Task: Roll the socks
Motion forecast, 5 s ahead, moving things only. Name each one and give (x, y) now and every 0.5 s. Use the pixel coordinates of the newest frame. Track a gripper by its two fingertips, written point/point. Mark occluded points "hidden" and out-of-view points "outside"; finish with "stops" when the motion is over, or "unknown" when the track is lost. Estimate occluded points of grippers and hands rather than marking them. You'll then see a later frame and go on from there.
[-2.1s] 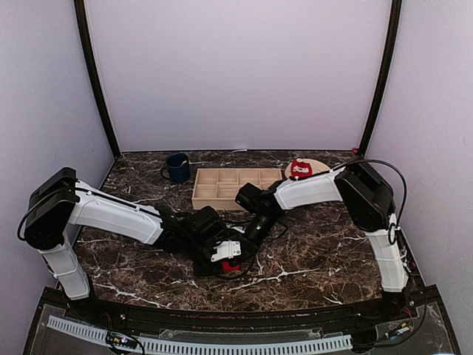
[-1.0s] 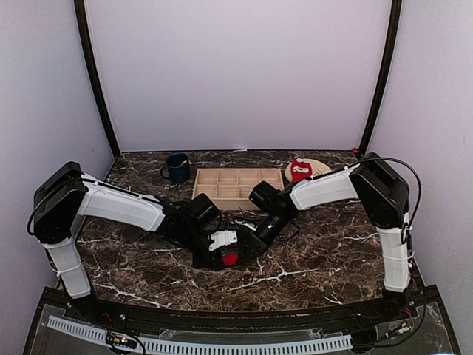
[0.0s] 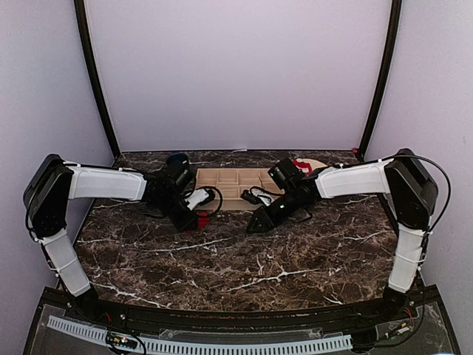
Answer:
rolled red sock: (199, 221) (197, 184) (203, 180) (210, 179) (211, 180) (209, 185) (209, 189) (208, 191) (208, 193) stops
robot's left gripper: (194, 225)/(197, 228) (193, 191)/(196, 193) (201, 185)/(203, 187) (207, 186)/(209, 189) (206, 185)/(209, 188) (204, 192)/(207, 194) (205, 192)/(207, 194) (204, 197)/(206, 199) (206, 197)/(210, 200) (204, 194)/(212, 201) (202, 192)/(212, 199)
robot's right gripper: (248, 231)/(254, 229) (247, 207)/(255, 203) (245, 199)/(254, 194) (245, 196)/(253, 192) stops

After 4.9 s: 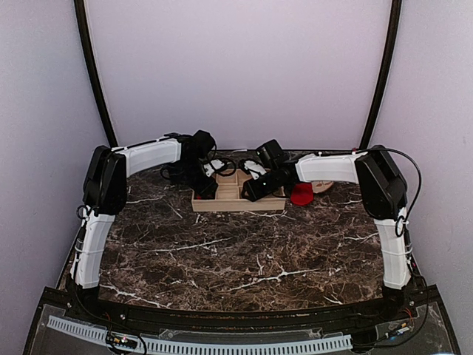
robot's left gripper: (203, 192)/(212, 200) (200, 190)/(210, 198) (199, 180)/(209, 187) (203, 189)/(206, 192) (206, 193)/(209, 195) (203, 181)/(210, 186) (212, 161)/(224, 170) (228, 179)/(239, 191) (235, 177)/(246, 191) stops
robot's right gripper: (243, 195)/(252, 192) (242, 196)/(251, 192) (242, 196)/(251, 192) (242, 196)/(251, 192) (242, 196)/(251, 192) (244, 189)/(253, 185) (273, 173)/(289, 171) (308, 191)/(324, 196) (310, 192)/(322, 200) (306, 192)/(313, 198) (308, 202)/(309, 202)

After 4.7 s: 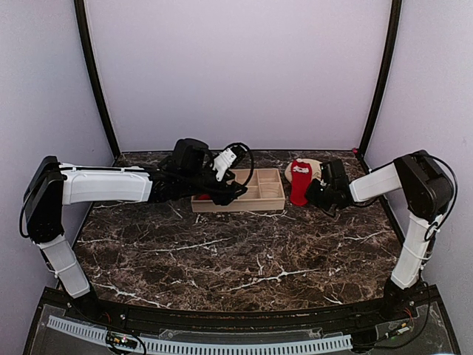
red Santa sock: (300, 182) (303, 187) (280, 217) (253, 254) (237, 279) (243, 282) (245, 279) (245, 274) stops
robot's left gripper: (235, 177)/(246, 190) (236, 179)/(247, 193) (224, 173)/(237, 185) (173, 163)/(192, 169) (187, 180)/(204, 188) (215, 220)/(224, 232) (219, 253)/(223, 260) (224, 266)/(226, 271) (228, 268)/(228, 270) (224, 279)/(224, 280) (224, 284)/(224, 284)
robot's right gripper: (306, 194)/(309, 196) (307, 195)/(307, 196) (276, 207)/(277, 207) (222, 238)/(222, 237) (264, 281)/(266, 279) (273, 275)/(276, 273) (265, 258)/(269, 256) (248, 234)/(252, 232) (261, 218)/(264, 217) (264, 245)/(264, 245) (264, 259)/(264, 259)

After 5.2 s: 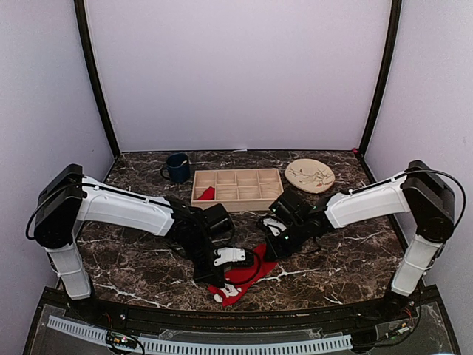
red Santa sock: (244, 274) (239, 267) (236, 259) (235, 254) (236, 250) stops
robot's left gripper: (222, 287)/(222, 287) (221, 288)/(221, 288) (224, 284)/(224, 284) (226, 281)/(226, 281) (227, 269)/(228, 271) (225, 249)/(228, 253) (198, 227)/(212, 236) (191, 226)/(208, 233) (188, 225)/(204, 232) stops
robot's right gripper: (265, 259)/(265, 259) (256, 244)/(256, 244) (244, 233)/(244, 233) (240, 228)/(241, 228) (239, 226)/(246, 222) (244, 229)/(252, 223) (253, 259)/(260, 246) (248, 278)/(253, 261) (244, 287)/(246, 270) stops

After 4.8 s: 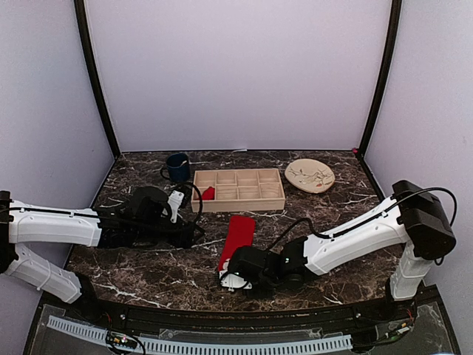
robot's left gripper: (187, 225)/(203, 231) (185, 225)/(202, 231) (184, 225)/(200, 232) (185, 226)/(201, 233) (191, 234)/(205, 243) (200, 251)/(212, 265) (206, 256)/(215, 272) (215, 256)/(222, 271) (220, 259)/(225, 271) (221, 262)/(224, 269) (223, 266)/(224, 269)
robot's right gripper: (244, 286)/(244, 271) (241, 283)/(241, 273) (241, 275)/(241, 273) (237, 273)/(237, 272) (238, 271)/(238, 270) stops

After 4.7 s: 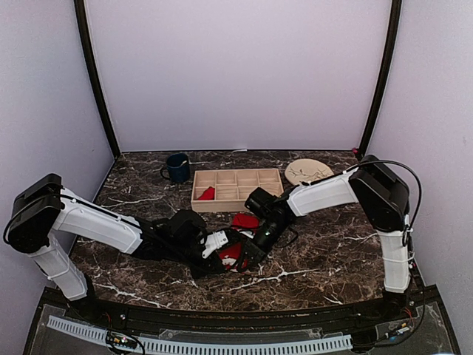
robot's right gripper: (239, 270)/(240, 270) (240, 270)/(240, 270) (241, 269)/(243, 268) (247, 265)/(250, 265) (259, 260)/(262, 259) (264, 268)/(268, 262) (247, 276)/(251, 261) (237, 276)/(239, 258) (233, 273)/(234, 257) (233, 270)/(234, 258) (235, 267)/(236, 260)

